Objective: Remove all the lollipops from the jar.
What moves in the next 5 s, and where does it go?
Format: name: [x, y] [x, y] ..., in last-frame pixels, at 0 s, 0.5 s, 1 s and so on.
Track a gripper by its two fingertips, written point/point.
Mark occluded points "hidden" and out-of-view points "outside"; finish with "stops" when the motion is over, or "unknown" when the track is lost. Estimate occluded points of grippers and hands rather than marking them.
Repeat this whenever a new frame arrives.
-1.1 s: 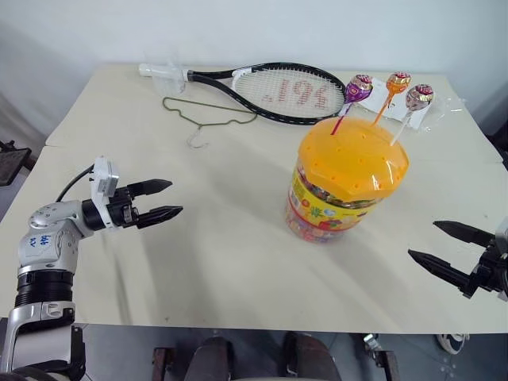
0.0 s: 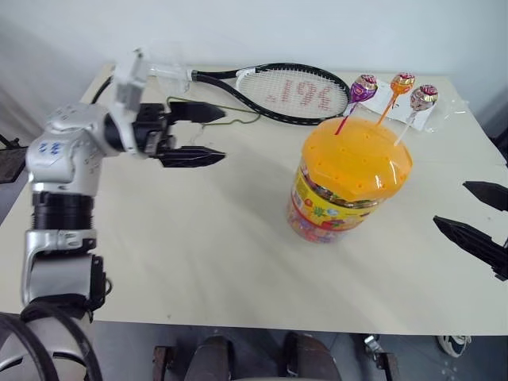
purple lollipop: [358, 98] [365, 99] [362, 98] [357, 82] [316, 41] [187, 176] [179, 186] [172, 188] [167, 190] stops
pale pink lollipop: [418, 107] [426, 108] [424, 107] [422, 106] [418, 106] [418, 106] [415, 104] [411, 103] [408, 102] [409, 103] [452, 66]
orange lollipop: [398, 91] [404, 93] [402, 92] [398, 91] [393, 90] [395, 90] [392, 89] [387, 88] [384, 87] [385, 87] [394, 90]
left gripper: [226, 114]/[226, 156] [323, 94]/[322, 134] [349, 106]/[349, 134] [359, 90]/[363, 97] [320, 46]/[325, 52] [188, 179]/[190, 183] [198, 156]/[200, 170] [213, 117]/[215, 145] [224, 91]/[224, 131] [217, 116]/[212, 157] [218, 122]/[213, 163]
right gripper: [463, 183]/[433, 218] [484, 179]/[447, 212] [504, 178]/[466, 212] [506, 173]/[470, 207] [491, 169]/[455, 206] [448, 167]/[420, 214] [438, 151]/[408, 194] [436, 131]/[403, 172] [426, 112]/[391, 150] [388, 90]/[366, 119] [419, 59]/[406, 77]

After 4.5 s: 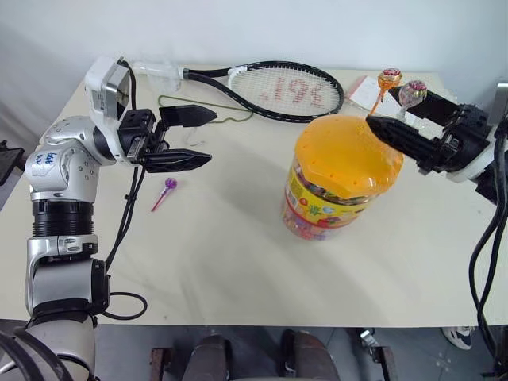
pale pink lollipop: [409, 103] [452, 66] [482, 57] [458, 160] [426, 222] [410, 213] [416, 220] stops
orange lollipop: [385, 87] [394, 90] [401, 92] [397, 91] [394, 90] [391, 90] [394, 86] [402, 64] [426, 50] [446, 120] [466, 190]
left gripper: [217, 116]/[212, 157] [218, 122]/[213, 163] [219, 127]/[213, 169] [216, 133]/[211, 174] [216, 134]/[210, 176] [213, 128]/[208, 169] [216, 124]/[210, 166] [215, 122]/[209, 167] [214, 123]/[209, 168] [206, 133]/[207, 172] [199, 143]/[205, 176]
right gripper: [388, 90]/[366, 119] [419, 59]/[406, 77] [443, 55]/[436, 63] [435, 157]/[430, 162] [428, 216]/[417, 221] [444, 171]/[407, 186] [403, 95]/[377, 113] [388, 69]/[376, 79] [398, 54]/[393, 59] [426, 121]/[422, 125] [455, 189]/[451, 192]

